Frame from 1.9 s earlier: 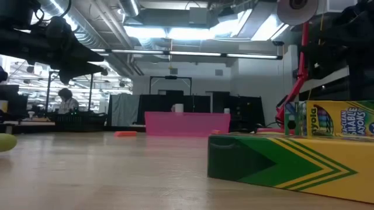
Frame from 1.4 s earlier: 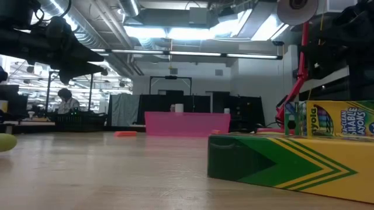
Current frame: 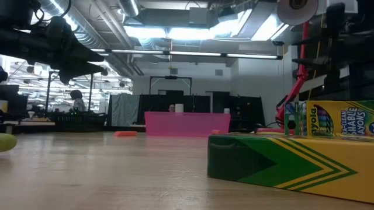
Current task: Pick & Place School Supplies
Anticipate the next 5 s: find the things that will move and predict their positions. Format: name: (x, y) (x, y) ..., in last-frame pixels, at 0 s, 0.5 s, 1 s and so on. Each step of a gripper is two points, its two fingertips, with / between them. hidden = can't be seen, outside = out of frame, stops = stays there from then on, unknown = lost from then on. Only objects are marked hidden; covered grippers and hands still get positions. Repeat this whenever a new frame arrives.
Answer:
robot's left gripper: (104, 71)/(105, 61) (106, 46)/(106, 30) outside (132, 23)/(136, 9) (138, 3)/outside outside outside outside outside outside outside
robot's right gripper: (293, 44)/(294, 59) (299, 8)/(293, 26) outside outside/(323, 6) outside outside outside outside (358, 58)/(333, 74) (333, 103)/(320, 106) (340, 122)/(331, 121)

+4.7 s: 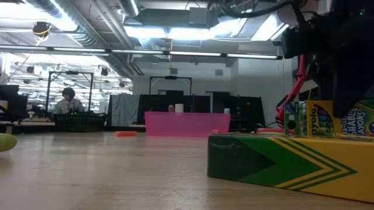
yellow washable crayon box: (341, 125) (322, 119) (248, 94) (208, 83) (210, 99) (211, 115) (212, 124) stops
colorful ten-count marker box: hidden hidden (342, 141) (342, 141) (342, 141) (342, 141) (342, 141) (342, 141) (342, 141) (342, 141) (335, 123)
robot's left gripper: outside outside outside outside outside outside outside (102, 14)/(106, 8) (104, 9)/(107, 2) (106, 9)/(110, 2) (116, 10)/(120, 3)
robot's right gripper: (340, 119)/(329, 118) (330, 119)/(327, 120) (223, 78)/(226, 81) (212, 82)/(214, 84) (209, 92)/(211, 95) (207, 89)/(214, 97) (228, 59)/(232, 72) (327, 60)/(327, 73) (351, 120)/(347, 126) (356, 140)/(352, 144) (303, 137)/(303, 140)

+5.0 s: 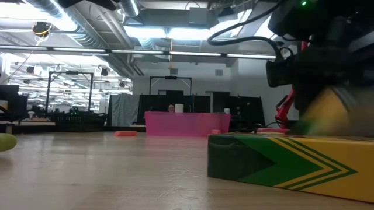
colorful ten-count marker box: (335, 123) (331, 132) (327, 141) (327, 141) (327, 141) (327, 141) (327, 141) (320, 141) (299, 141) (278, 141) (270, 141)
robot's left gripper: (116, 10)/(120, 3) (119, 10)/(123, 4) (121, 8)/(124, 1) (122, 6)/outside (122, 7)/outside (122, 7)/outside (122, 7)/outside (122, 7)/outside (123, 6)/outside (124, 5)/outside (127, 18)/(132, 11)
robot's right gripper: (303, 137)/(303, 140) (312, 117)/(308, 124) (308, 120)/(304, 126) (315, 110)/(312, 118) (312, 126)/(311, 128) (315, 124)/(315, 126) (318, 133)/(317, 135) (297, 137)/(297, 138) (280, 141)/(280, 141) (264, 143)/(265, 143) (243, 132)/(243, 132)

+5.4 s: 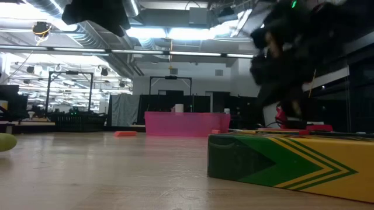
colorful ten-count marker box: (264, 141) (264, 141) (236, 139) (236, 139) (236, 139) (258, 140) (258, 140) (258, 140) (259, 138) (270, 127) (301, 120)
robot's left gripper: (123, 36)/(128, 30) (125, 36)/(130, 31) (114, 49)/(119, 45) (103, 50)/(109, 47) (103, 49)/(109, 46) (104, 48)/(109, 45) (106, 47)/(111, 45) (106, 47)/(111, 45) (106, 47)/(111, 45) (106, 47)/(111, 45) (109, 46)/(114, 42)
robot's right gripper: (260, 105)/(261, 106) (312, 131)/(313, 131) (238, 125)/(239, 126) (221, 110)/(221, 110) (252, 137)/(252, 137) (272, 123)/(273, 123) (293, 120)/(293, 120) (296, 131)/(296, 131) (289, 128)/(289, 128) (321, 147)/(321, 147) (341, 146)/(342, 146)

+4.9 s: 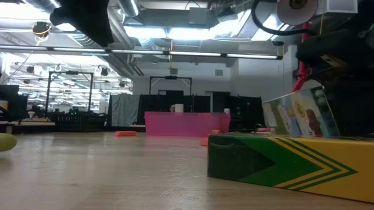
colorful ten-count marker box: (300, 120) (305, 120) (307, 120) (307, 120) (307, 120) (307, 120) (308, 119) (309, 119) (303, 115) (232, 86) (201, 91)
robot's left gripper: (107, 47)/(112, 44) (136, 39)/(142, 32) (125, 54)/(136, 45) (104, 56)/(114, 55) (90, 61)/(100, 60) (93, 53)/(102, 49) (93, 54)/(101, 52) (91, 51)/(99, 48) stops
robot's right gripper: (340, 147)/(341, 147) (334, 127)/(334, 127) (315, 47)/(327, 60) (270, 42)/(289, 55) (296, 57)/(321, 63) (269, 68)/(304, 75) (268, 98)/(306, 103) (285, 124)/(316, 125) (279, 121)/(291, 122) (223, 84)/(230, 86) (197, 85)/(201, 88)

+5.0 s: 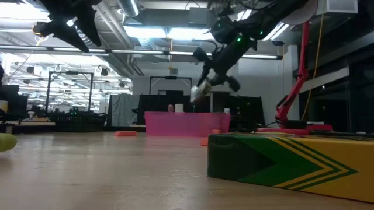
colorful ten-count marker box: (201, 91) (191, 109) (185, 131) stops
robot's left gripper: (89, 53)/(101, 47) (98, 48)/(110, 40) (109, 42)/(118, 32) (99, 63)/(104, 50) (150, 42)/(157, 14) (205, 48)/(205, 48) (215, 114)/(215, 114) (231, 103)/(231, 103) (246, 134)/(246, 134) (248, 123)/(248, 123) (238, 131)/(238, 131)
robot's right gripper: (197, 85)/(201, 88) (196, 89)/(203, 94) (204, 77)/(213, 86) (251, 6)/(261, 27) outside outside outside outside outside outside outside

